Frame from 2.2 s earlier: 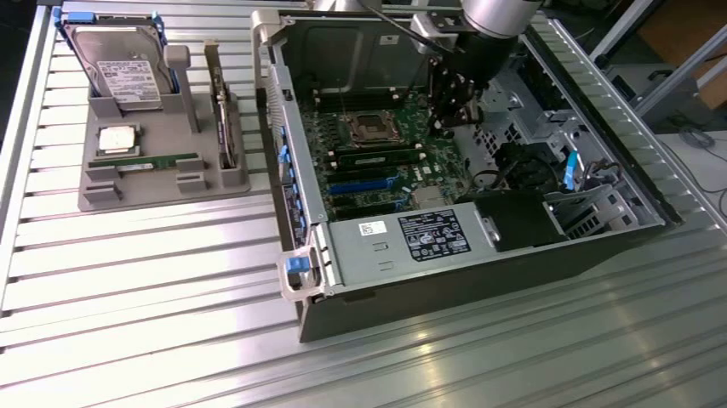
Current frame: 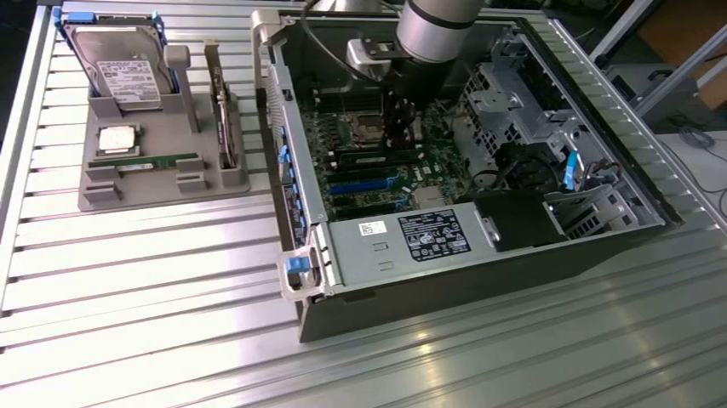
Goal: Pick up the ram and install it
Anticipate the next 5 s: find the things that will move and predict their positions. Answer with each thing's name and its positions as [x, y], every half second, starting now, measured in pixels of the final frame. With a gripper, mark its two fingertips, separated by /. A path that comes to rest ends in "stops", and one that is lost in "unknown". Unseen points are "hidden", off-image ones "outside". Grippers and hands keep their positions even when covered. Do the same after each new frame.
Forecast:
black robot gripper: [386, 148]/[391, 148] [392, 148]/[396, 148] [397, 147]/[402, 147] [402, 147]/[407, 147] [408, 146]/[412, 146] [421, 144]/[426, 144] [431, 134]/[435, 135] [442, 121]/[446, 122] [451, 110]/[455, 111] stops

